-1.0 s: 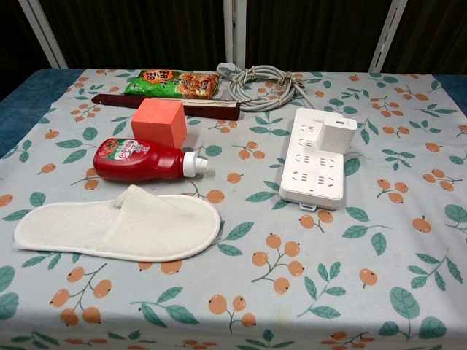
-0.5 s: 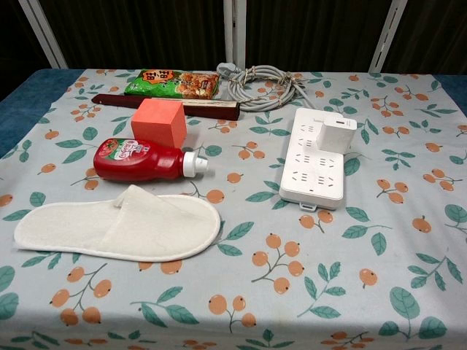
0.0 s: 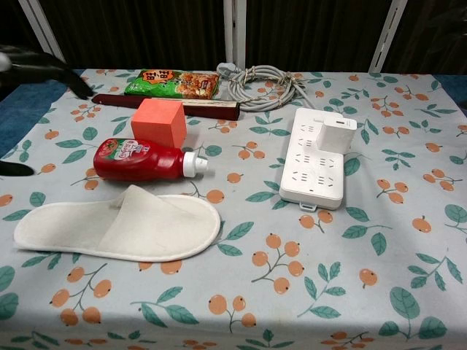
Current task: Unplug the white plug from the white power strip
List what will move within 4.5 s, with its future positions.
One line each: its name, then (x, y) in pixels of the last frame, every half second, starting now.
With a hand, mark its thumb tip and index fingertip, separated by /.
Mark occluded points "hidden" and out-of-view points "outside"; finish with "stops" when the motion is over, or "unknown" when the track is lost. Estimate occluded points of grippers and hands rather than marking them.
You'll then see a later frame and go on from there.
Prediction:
white plug adapter: (336, 135) (336, 135) (336, 135) (336, 135) (339, 135) (346, 133) (368, 130) (409, 126) (416, 153) (416, 160)
left robot hand: (34, 171)/(88, 98) (215, 217)/(285, 162) (264, 241)/(329, 190) (269, 240)/(329, 189) (273, 239)/(330, 188) (273, 238)/(328, 186) (261, 218)/(313, 164) (234, 175)/(283, 116) (126, 114)/(158, 52) outside
right robot hand: outside (353, 120)/(331, 86) (330, 142)/(314, 115) (328, 146)/(311, 128) (328, 147)/(318, 140) (334, 145)/(324, 138) (355, 139)/(345, 132) (395, 134)/(386, 127) (412, 132)/(422, 101) outside

